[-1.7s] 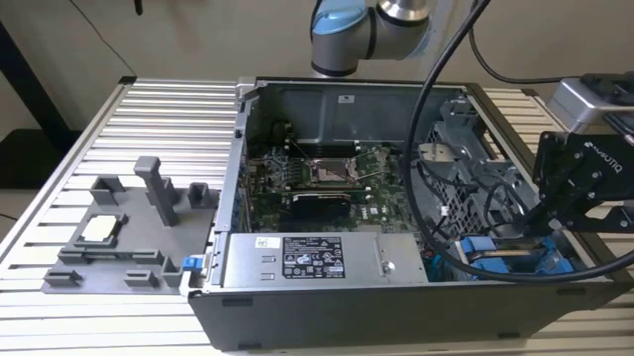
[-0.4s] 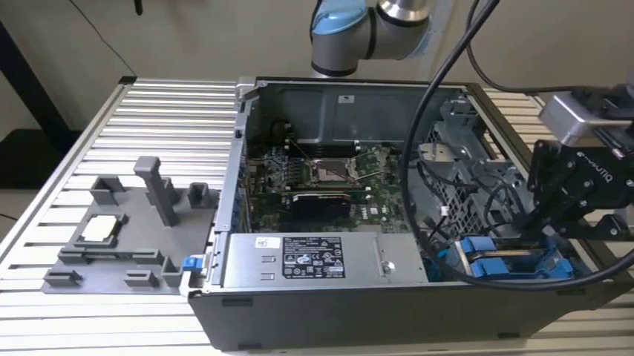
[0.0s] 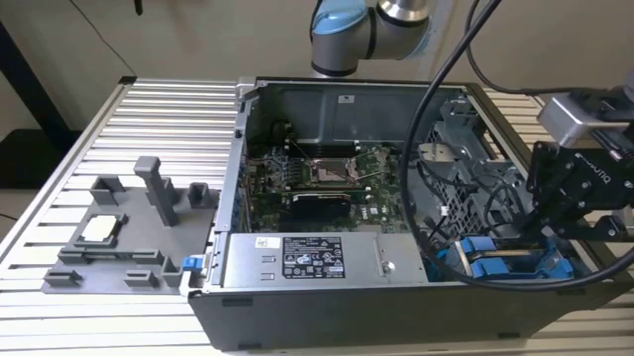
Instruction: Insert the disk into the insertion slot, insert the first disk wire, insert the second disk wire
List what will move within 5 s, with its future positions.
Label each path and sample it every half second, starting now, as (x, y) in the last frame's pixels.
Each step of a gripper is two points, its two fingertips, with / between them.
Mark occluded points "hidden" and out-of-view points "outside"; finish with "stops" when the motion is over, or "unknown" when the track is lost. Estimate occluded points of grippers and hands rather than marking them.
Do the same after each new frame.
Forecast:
gripper: (528, 228)/(532, 235) (527, 229)/(531, 235) (525, 227)/(529, 234) (524, 228)/(529, 235) (523, 230)/(527, 236) (522, 232)/(526, 238) (521, 228)/(528, 240) (530, 217)/(539, 229) (541, 205)/(550, 217) (545, 200)/(554, 213) (541, 197)/(550, 209)

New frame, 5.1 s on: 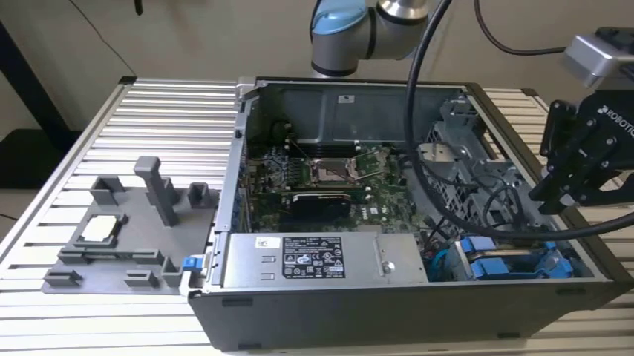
gripper: (539, 196)/(548, 208) (528, 191)/(537, 203) (519, 186)/(527, 197) (516, 183)/(524, 194) (510, 180)/(518, 191) (498, 176)/(505, 187) (490, 174)/(497, 185) (486, 176)/(493, 187) (476, 178)/(483, 189) (471, 180)/(478, 191) (468, 180)/(475, 191)

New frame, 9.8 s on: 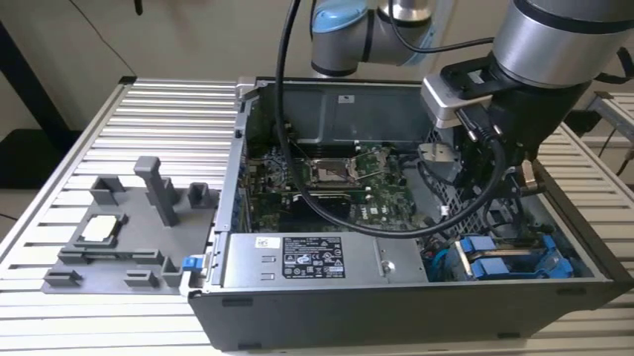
black disk wire with connector: (441, 181) (442, 182) (444, 183) (446, 184) (448, 186) (455, 190) (461, 194) (466, 197) (469, 198) (474, 199) (476, 199)
gripper: (464, 183)/(471, 194) (465, 183)/(469, 189) (466, 184)/(468, 188) (467, 187)/(469, 191) (472, 196)/(475, 200) (481, 208)/(483, 212) (491, 215)/(494, 220) (498, 218)/(501, 222) (502, 219)/(504, 224) (510, 221)/(513, 225) (510, 223)/(513, 228)

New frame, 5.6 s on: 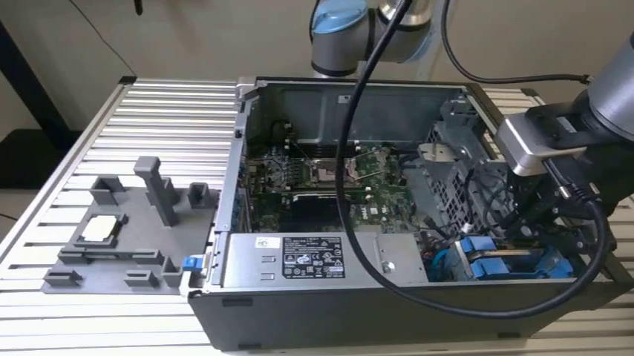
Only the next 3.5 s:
gripper: (512, 226)/(514, 230) (513, 228)/(515, 232) (514, 229)/(516, 234) (513, 231)/(515, 235) (512, 234)/(514, 238) (512, 234)/(514, 239) (516, 225)/(521, 236) (526, 213)/(531, 224)

